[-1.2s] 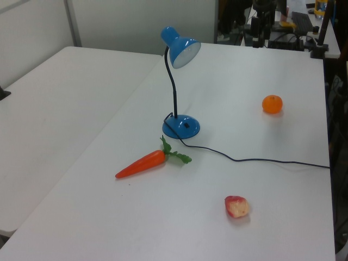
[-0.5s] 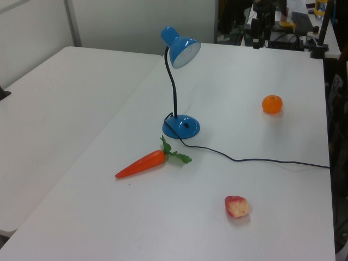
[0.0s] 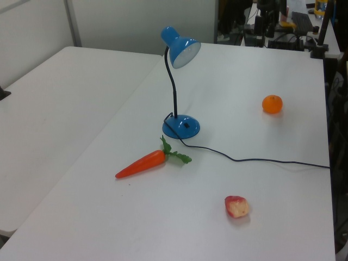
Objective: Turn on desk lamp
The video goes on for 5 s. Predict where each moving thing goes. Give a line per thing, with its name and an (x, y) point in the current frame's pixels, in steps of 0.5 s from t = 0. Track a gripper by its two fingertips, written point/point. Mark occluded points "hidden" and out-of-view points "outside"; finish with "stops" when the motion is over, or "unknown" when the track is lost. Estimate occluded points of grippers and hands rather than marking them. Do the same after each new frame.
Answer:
gripper: (271, 38)/(260, 46) (271, 37)/(260, 45) (257, 43)/(253, 46) (251, 53)/(251, 53) (230, 65)/(230, 65) (219, 74)/(218, 74) (210, 91)/(210, 91) (203, 105)/(203, 106) (199, 112)/(198, 113) (191, 114)/(191, 114) (189, 121)/(188, 121)

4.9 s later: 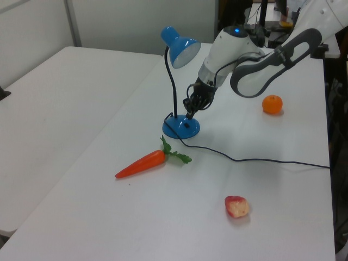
gripper: (189, 118)/(188, 118) (187, 123)/(186, 123) (187, 123)/(185, 124) (184, 123)/(183, 124) (184, 123)/(183, 123) (194, 118)/(192, 118) (216, 97)/(215, 98) (250, 72)/(248, 73) (258, 51)/(249, 56) (260, 47)/(249, 53) (261, 43)/(250, 48)

